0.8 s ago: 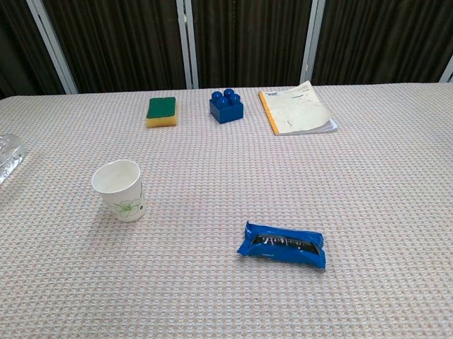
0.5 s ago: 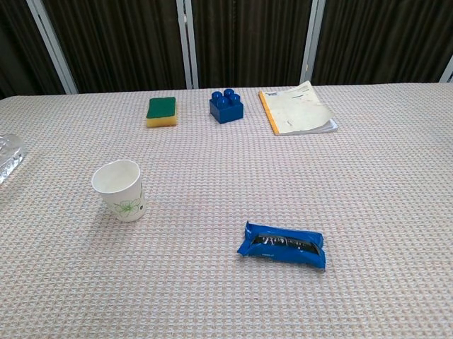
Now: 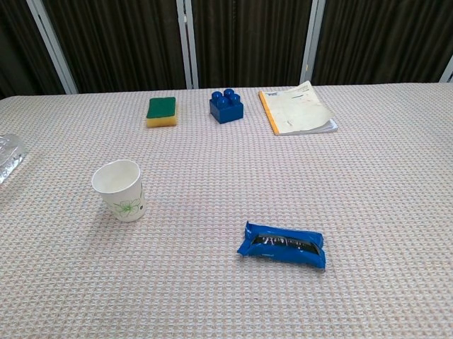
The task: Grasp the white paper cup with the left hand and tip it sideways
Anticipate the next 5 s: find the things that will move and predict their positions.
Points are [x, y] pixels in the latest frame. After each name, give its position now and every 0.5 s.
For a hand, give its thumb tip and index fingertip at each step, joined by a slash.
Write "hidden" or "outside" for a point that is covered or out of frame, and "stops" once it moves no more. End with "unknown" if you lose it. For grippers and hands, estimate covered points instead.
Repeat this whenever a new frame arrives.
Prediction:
white paper cup: [120, 191] [120, 191] [120, 191] [119, 192] [130, 189] [126, 190] [111, 190] [106, 188] [104, 194] [141, 162] [159, 177]
left robot hand: outside [26, 188]/[59, 106] [90, 205]/[118, 147] [106, 208]/[126, 162] [124, 201]/[135, 162] [120, 202]/[128, 167] [98, 207]/[113, 168] [97, 206]/[115, 166] [105, 210]/[115, 180] [147, 179]/[148, 145] [166, 193]/[164, 158]

